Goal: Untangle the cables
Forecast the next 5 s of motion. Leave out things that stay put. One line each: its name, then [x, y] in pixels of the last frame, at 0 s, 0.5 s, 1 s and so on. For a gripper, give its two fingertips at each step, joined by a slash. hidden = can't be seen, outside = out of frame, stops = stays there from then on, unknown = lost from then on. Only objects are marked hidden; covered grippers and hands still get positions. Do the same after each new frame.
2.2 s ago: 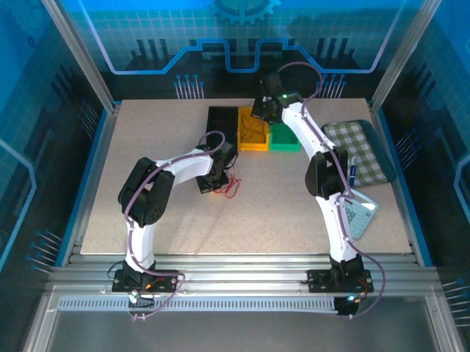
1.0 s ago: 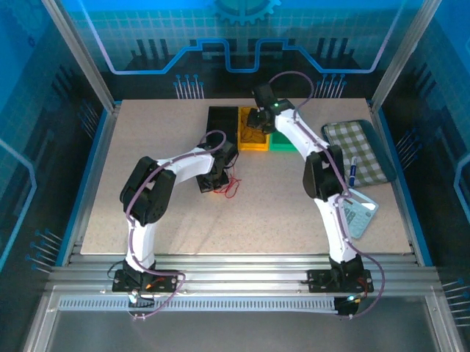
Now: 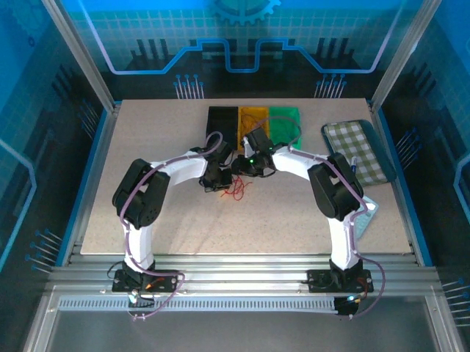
red cable: [237, 184] [240, 181] [246, 176] [287, 173] [284, 163] [249, 141] [226, 130] stops
red cable: [234, 190] [235, 189] [236, 188] [225, 185] [215, 182] [215, 181] [215, 181] [218, 165] [222, 145] [225, 125] [227, 124]
robot's left gripper: [224, 189]/[224, 189] [225, 189]/[225, 189] [216, 189]/[217, 189] [203, 189]/[203, 188] [195, 190]/[195, 190] [196, 190]/[196, 190] [196, 190]/[196, 190] [199, 190]/[199, 190] [200, 139]/[200, 139] [209, 123]/[209, 123] [218, 119]/[218, 119]
robot's right gripper: [233, 172]/[239, 173] [238, 172]/[241, 173] [252, 168]/[252, 168] [303, 167]/[303, 167] [301, 164]/[301, 164] [237, 122]/[237, 122] [223, 110]/[233, 113] [236, 129]/[246, 131] [260, 176]/[271, 178] [260, 174]/[270, 175] [258, 172]/[268, 173]

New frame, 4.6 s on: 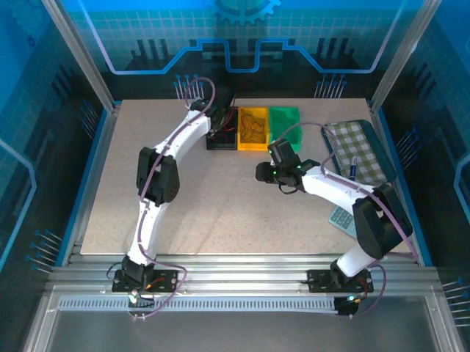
robot's left gripper: [210, 125]/[210, 125] [218, 122]/[218, 121] [209, 131]/[210, 131] [221, 127]/[234, 117] [190, 143]/[208, 134] [204, 134]/[220, 129] [237, 125]/[241, 123] [248, 132]/[255, 131] [216, 139]/[226, 134] [198, 141]/[206, 135] [196, 142]/[204, 135]
robot's right gripper: [260, 173]/[270, 174] [259, 173]/[268, 173] [261, 176]/[271, 177] [262, 178]/[271, 178] [284, 166]/[294, 168] [284, 163]/[294, 165] [280, 168]/[290, 170] [281, 171]/[291, 173] [265, 153]/[275, 155] [246, 136]/[254, 139] [244, 134]/[252, 137]

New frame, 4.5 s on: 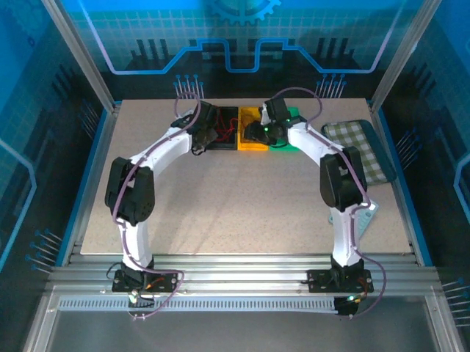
robot's right gripper: [245, 136]/[254, 139] [244, 134]/[252, 137] [243, 131]/[250, 135] [244, 132]/[248, 135] [242, 134]/[247, 136] [241, 135]/[245, 137] [243, 139]/[247, 141] [244, 142]/[248, 144] [242, 138]/[246, 141] [241, 130]/[246, 134] [241, 124]/[246, 129]

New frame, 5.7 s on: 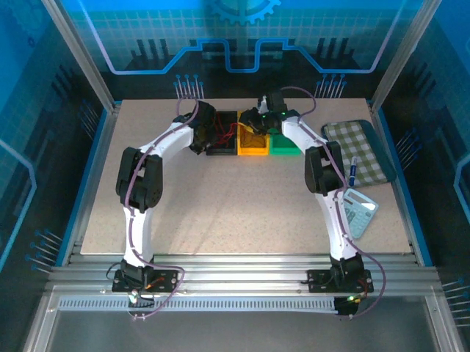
red cable: [223, 135] [223, 141] [224, 141] [225, 142] [226, 142] [227, 142] [229, 142] stops
red cable: [221, 131] [221, 136] [222, 136] [223, 137] [225, 138] [225, 139] [227, 139] [230, 137] [231, 135] stops
black bin: [222, 133] [222, 139] [224, 139] [225, 140] [226, 140] [227, 139] stops
yellow bin: [253, 133] [253, 136] [255, 137] [256, 138] [258, 137] [258, 137] stops
green bin: [284, 133] [285, 134] [286, 135] [288, 135] [289, 134] [290, 134] stops
thin dark cables: [252, 134] [253, 137] [254, 138] [256, 139] [257, 138] [258, 138] stops
robot's left gripper: [201, 148]/[210, 142] [201, 148]/[210, 142] [203, 148]/[212, 142] [208, 146]/[216, 140] [224, 133]/[234, 129] [235, 133]/[244, 130] [237, 135]/[243, 133] [240, 135]/[240, 135] [227, 125]/[227, 125] [231, 123]/[232, 123] [233, 125]/[233, 124]
robot's right gripper: [238, 123]/[244, 127] [237, 129]/[241, 133] [239, 136]/[243, 140] [235, 134]/[238, 137] [241, 127]/[244, 131] [249, 126]/[253, 130] [256, 125]/[260, 129] [256, 127]/[259, 131] [256, 130]/[260, 135] [258, 129]/[262, 133] [250, 129]/[254, 133]

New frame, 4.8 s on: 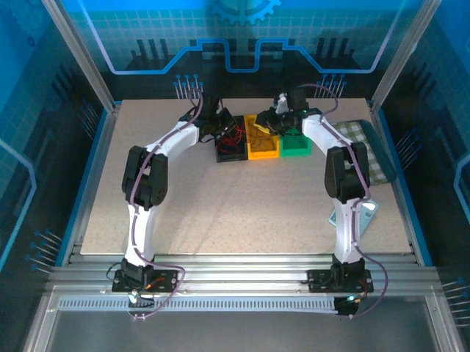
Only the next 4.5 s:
robot's left gripper: [233, 125]/[233, 125] [233, 124]/[233, 124] [231, 125]/[231, 125] [217, 121]/[217, 121] [226, 129]/[232, 124] [221, 125]/[232, 116] [166, 142]/[192, 132] [145, 158]/[170, 153] [139, 172]/[165, 167] [145, 165]/[170, 162]
robot's right gripper: [254, 124]/[258, 128] [249, 132]/[251, 134] [254, 133]/[254, 133] [263, 134]/[263, 134] [260, 132]/[262, 134] [261, 120]/[267, 125] [294, 137]/[318, 142] [311, 149]/[337, 151] [298, 156]/[322, 153] [313, 174]/[338, 174]

